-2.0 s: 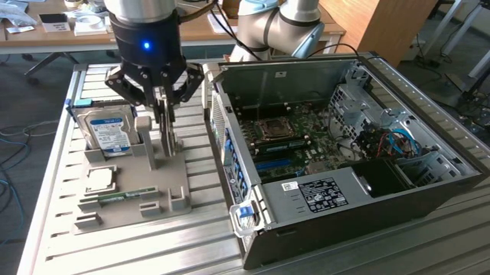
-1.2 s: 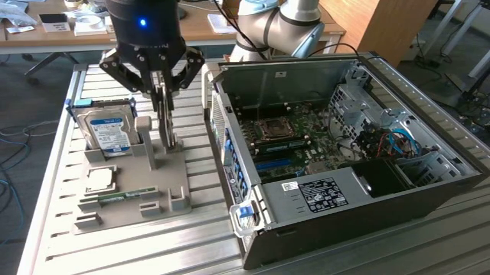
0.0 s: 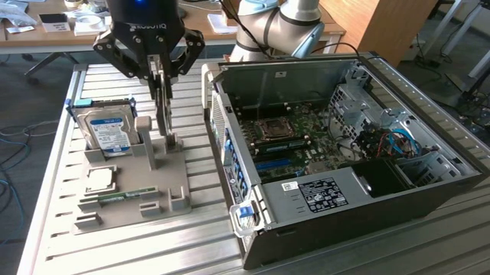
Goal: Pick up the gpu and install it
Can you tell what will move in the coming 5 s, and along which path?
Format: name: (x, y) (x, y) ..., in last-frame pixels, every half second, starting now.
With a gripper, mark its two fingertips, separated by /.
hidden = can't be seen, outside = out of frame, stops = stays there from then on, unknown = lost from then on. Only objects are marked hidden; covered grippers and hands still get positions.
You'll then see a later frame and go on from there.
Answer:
graphics card: (162, 99) (162, 97) (162, 96) (164, 96) (167, 95) (171, 94) (177, 93) (183, 93) (189, 92) (196, 92) (202, 91)
black two-finger gripper: (154, 100)/(170, 99) (153, 99)/(169, 97) (154, 98)/(170, 96) (156, 97)/(172, 96) (159, 97)/(176, 95) (164, 96)/(180, 95) (170, 96)/(186, 94) (175, 95)/(191, 94) (182, 94)/(197, 93) (188, 94)/(203, 92) (194, 93)/(210, 92)

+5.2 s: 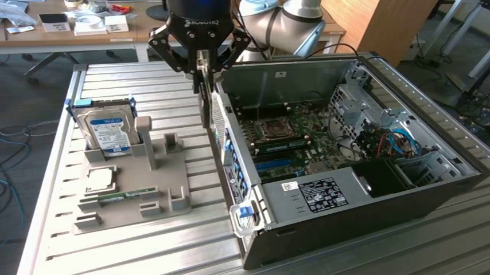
graphics card: (204, 91) (211, 90) (217, 90) (224, 89) (230, 88) (236, 87) (243, 87) (249, 86) (255, 85) (261, 85) (267, 84)
black two-finger gripper: (197, 93)/(212, 92) (203, 93)/(218, 91) (210, 92)/(225, 90) (216, 91)/(231, 90) (223, 91)/(238, 89) (229, 90)/(243, 89) (235, 90)/(250, 88) (241, 89)/(256, 88) (248, 88)/(262, 87) (254, 88)/(268, 86) (260, 87)/(274, 85)

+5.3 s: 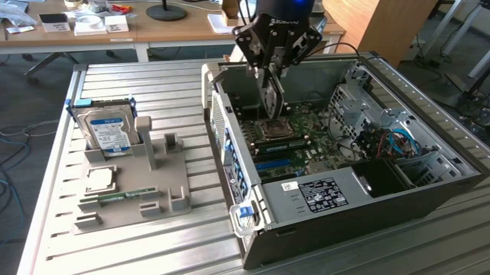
graphics card: (270, 84) (277, 83) (284, 83) (290, 82) (295, 81) (301, 80) (307, 80) (312, 79) (317, 78) (323, 77) (328, 76)
black two-finger gripper: (264, 86)/(278, 85) (272, 85)/(285, 84) (278, 85)/(291, 83) (284, 84)/(297, 83) (291, 84)/(303, 82) (296, 83)/(309, 82) (302, 83)/(314, 81) (308, 82)/(320, 80) (314, 81)/(326, 80) (320, 80)/(332, 79) (325, 80)/(337, 78)

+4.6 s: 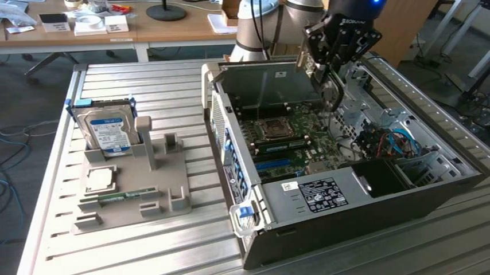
graphics card: (324, 77) (329, 76) (335, 75) (340, 75) (346, 74) (350, 73) (353, 73) (354, 73) (357, 72) stops
black two-finger gripper: (321, 80)/(333, 79) (327, 80)/(339, 78) (332, 79)/(344, 77) (338, 78)/(350, 77) (343, 78)/(355, 76) (348, 77)/(360, 76) (352, 76)/(363, 75) (353, 76)/(364, 75) (357, 76)/(368, 74) stops

